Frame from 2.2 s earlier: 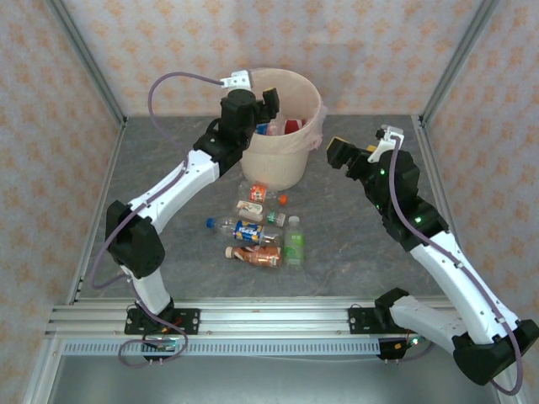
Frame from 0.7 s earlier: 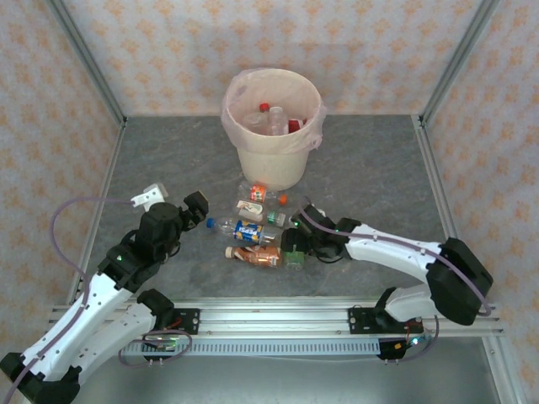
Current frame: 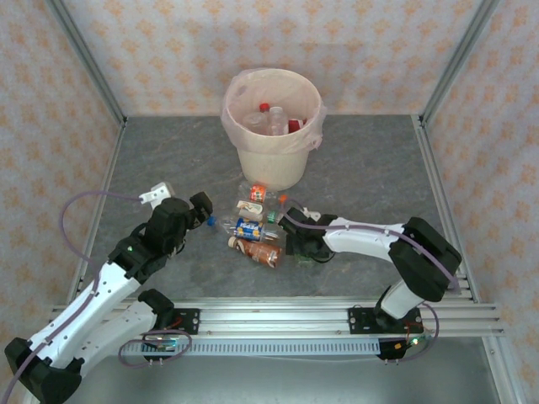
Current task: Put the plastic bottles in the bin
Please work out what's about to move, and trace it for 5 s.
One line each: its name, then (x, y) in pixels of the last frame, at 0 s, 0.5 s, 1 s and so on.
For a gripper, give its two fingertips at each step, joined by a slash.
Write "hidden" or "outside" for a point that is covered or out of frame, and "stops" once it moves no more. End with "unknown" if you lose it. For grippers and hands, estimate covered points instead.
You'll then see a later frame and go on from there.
green-label bottle: (304, 241) (299, 174) (268, 91) hidden hidden (286, 100) stops
blue-label bottle with blue cap: (245, 229) (245, 229) (245, 229) (245, 229) (245, 229) (245, 229) (245, 229) (247, 229) (244, 225) (232, 213) (225, 168)
brown coffee bottle: (255, 252) (255, 252) (255, 252) (255, 252) (255, 252) (255, 252) (255, 252) (255, 252) (236, 267) (210, 279) (182, 278)
left gripper: (173, 194)/(206, 194) (182, 202)/(210, 199) (191, 204)/(214, 204) (189, 202)/(213, 203) (193, 204)/(215, 205) (203, 206)/(224, 209) (206, 209)/(220, 218) (214, 213)/(217, 227) (213, 204)/(210, 217) (201, 184)/(200, 197) (191, 125)/(201, 123)
right gripper: (291, 247)/(314, 245) (289, 187)/(312, 183) (261, 107)/(284, 103) (261, 99)/(289, 88) (263, 97)/(297, 90) (291, 125)/(327, 115) (285, 193)/(315, 181) (276, 227)/(300, 209) (272, 240)/(296, 219) (269, 239)/(294, 217) (283, 203)/(316, 190)

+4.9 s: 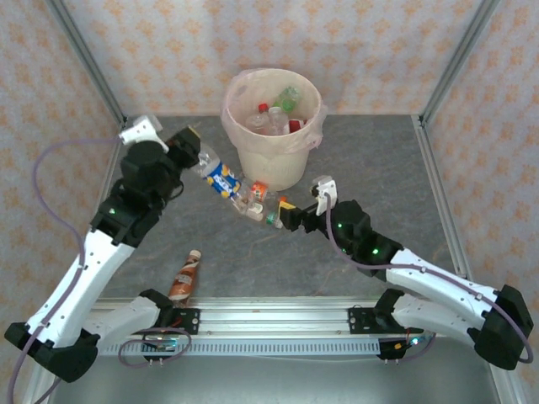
green-label bottle: (286, 100) (287, 100) (290, 90) (290, 90) (290, 90) (285, 92) (279, 94) (275, 96) stops
blue-label bottle with blue cap: (221, 178) (254, 104) (269, 86) (275, 93) (280, 105) (264, 108) (248, 111) (236, 114) stops
brown coffee bottle: (184, 279) (164, 268) (150, 256) (141, 244) (141, 231) (142, 231) (144, 230) (145, 230) (147, 235) (148, 240) (152, 229)
left gripper: (185, 136)/(195, 135) (227, 55)/(238, 50) (238, 33)/(249, 29) (247, 45)/(259, 42) (251, 64)/(264, 64) (206, 94)/(227, 97) (161, 125)/(189, 131) (127, 155)/(157, 166) (133, 187)/(148, 207) (139, 219)/(139, 248) (149, 215)/(144, 239)
right gripper: (281, 205)/(314, 191) (291, 193)/(328, 183) (297, 190)/(334, 183) (302, 190)/(338, 184) (303, 192)/(335, 184) (303, 190)/(335, 183) (302, 188)/(334, 181) (301, 187)/(333, 180) (299, 185)/(331, 178) (296, 184)/(328, 176) (295, 183)/(327, 175)

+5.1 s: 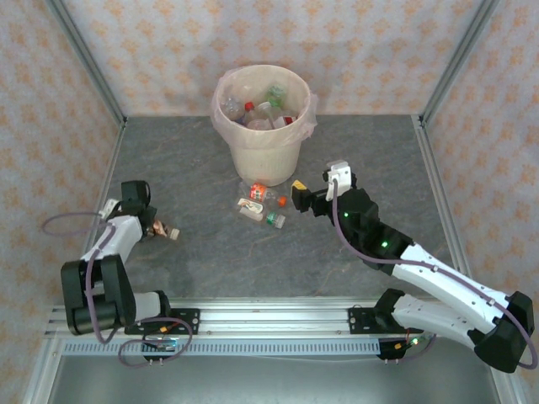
brown coffee bottle: (152, 226) (191, 129) (230, 97) (261, 72) hidden (254, 103) stops
clear bottle with white label and green neck: (259, 212) (259, 212) (259, 212) (259, 212) (259, 212) (259, 212) (259, 212) (259, 212) (263, 191) (269, 157) (276, 127)
left gripper: (152, 212)/(146, 234) (176, 118)/(193, 105) (217, 85)/(242, 81) (247, 58)/(282, 61) (232, 61)/(281, 65) (225, 87)/(263, 89) (200, 131)/(237, 132) (176, 174)/(211, 176) (167, 189)/(202, 190) (170, 185)/(205, 184) (173, 181)/(209, 181)
right gripper: (295, 183)/(327, 175) (306, 178)/(339, 173) (315, 176)/(351, 176) (323, 174)/(360, 178) (317, 179)/(351, 179) (290, 199)/(317, 189) (276, 213)/(298, 197) (261, 227)/(280, 205) (260, 214)/(278, 193) (269, 181)/(287, 167) (277, 151)/(295, 142)

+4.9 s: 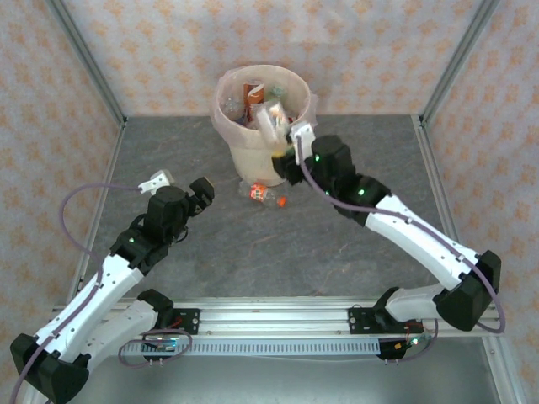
clear bottle with white label and green neck: (275, 129) (281, 121) (288, 113) (295, 105) stops
orange-label bottle with orange cap: (262, 194) (262, 194) (262, 194) (262, 194) (261, 194) (261, 194) (260, 194) (261, 157) (262, 120) (265, 93) (275, 106)
left gripper: (172, 181)/(208, 180) (177, 182)/(212, 182) (181, 183)/(215, 185) (186, 184)/(219, 187) (187, 184)/(218, 186) (188, 184)/(217, 185) (189, 184)/(216, 184) (179, 188)/(207, 186) (168, 193)/(197, 188) (152, 199)/(185, 193) (117, 211)/(166, 213)
right gripper: (276, 155)/(294, 146) (279, 138)/(299, 124) (282, 121)/(304, 101) (285, 104)/(309, 78) (276, 139)/(296, 115) (267, 174)/(283, 151) (259, 209)/(270, 187) (257, 168)/(272, 152) (255, 128)/(274, 118) (266, 103)/(291, 99) (326, 136)/(367, 146)

